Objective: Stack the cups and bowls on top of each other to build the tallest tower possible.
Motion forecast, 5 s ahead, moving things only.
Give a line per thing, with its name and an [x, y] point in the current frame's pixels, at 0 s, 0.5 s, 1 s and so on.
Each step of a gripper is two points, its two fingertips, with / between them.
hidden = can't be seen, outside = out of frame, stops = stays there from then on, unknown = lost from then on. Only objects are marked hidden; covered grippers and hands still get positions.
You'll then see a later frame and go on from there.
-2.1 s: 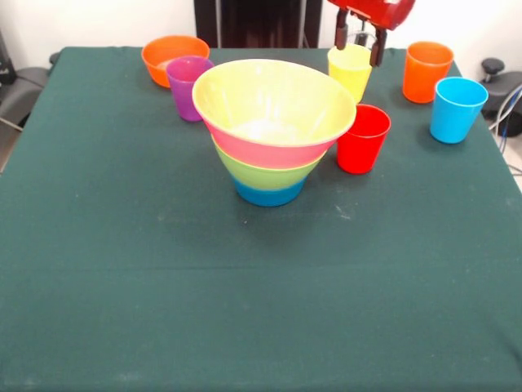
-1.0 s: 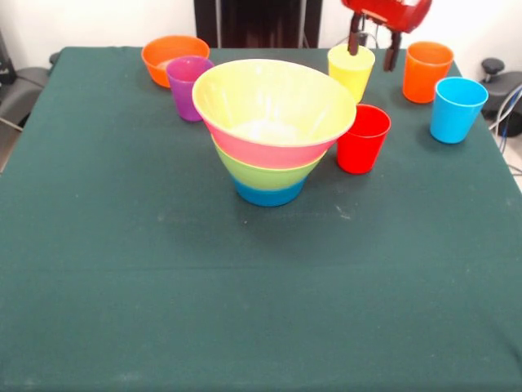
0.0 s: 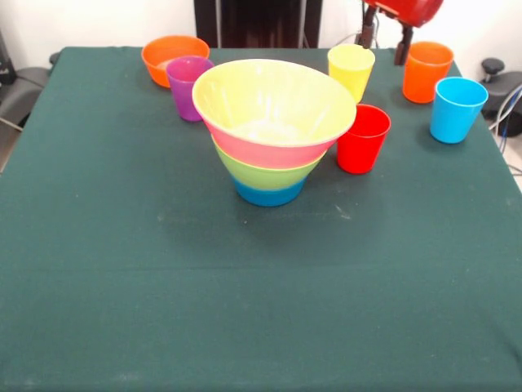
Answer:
red robot gripper: [365, 47]/[400, 65] [357, 47]/[389, 65] [352, 47]/[383, 65] [345, 51]/[374, 69] [342, 57]/[372, 74] [348, 59]/[378, 76] [352, 63]/[381, 79] [348, 72]/[377, 86] [347, 75]/[375, 90] [350, 73]/[378, 88] [352, 72]/[379, 87]

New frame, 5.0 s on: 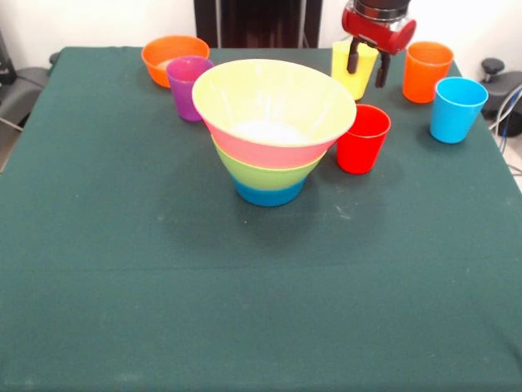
red robot gripper: [352, 72]/[379, 87] [356, 66]/[385, 79] [364, 56]/[395, 69] [365, 53]/[396, 65] [358, 47]/[387, 60] [354, 32]/[383, 46] [348, 29]/[376, 42] [333, 43]/[360, 56] [327, 48]/[353, 60] stops

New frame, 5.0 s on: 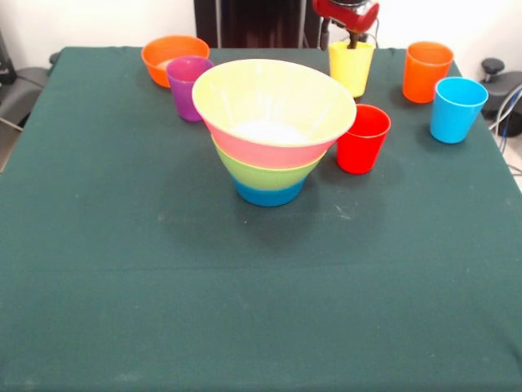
yellow cup: [350, 69] [349, 64] [349, 64] [350, 64] [349, 64] [348, 64] [348, 63] [355, 69] [355, 69] [343, 69] [347, 52]
red robot gripper: [324, 50]/[350, 61] [321, 51]/[347, 63] [321, 51]/[347, 63] [321, 51]/[347, 62] [321, 51]/[347, 62] [318, 51]/[344, 63] [320, 52]/[344, 62] [329, 54]/[343, 59] [329, 54]/[343, 58] [330, 50]/[340, 53] [331, 30]/[341, 32]

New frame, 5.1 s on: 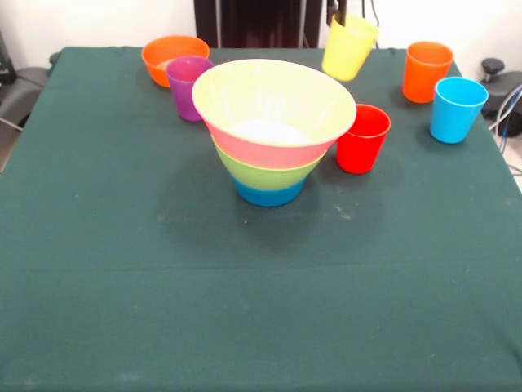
yellow cup: [348, 47] [348, 33] [339, 18] [322, 4] [299, 0] [289, 0] [288, 0] [287, 0] [285, 7] [280, 19] [268, 17]
red robot gripper: [331, 24]/[342, 25] [331, 7]/[342, 10] outside outside outside outside outside outside outside outside [261, 0]/[270, 2]

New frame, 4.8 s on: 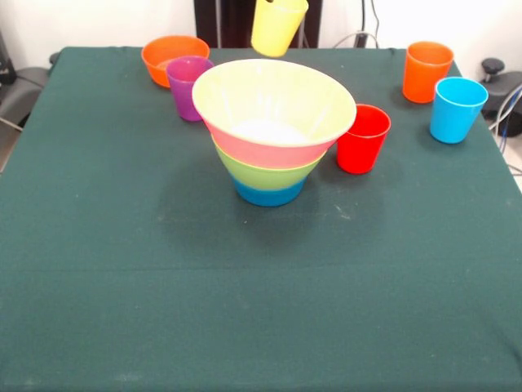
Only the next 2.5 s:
yellow cup: [277, 23] [259, 11] [247, 3] [241, 0] [237, 4] [233, 9]

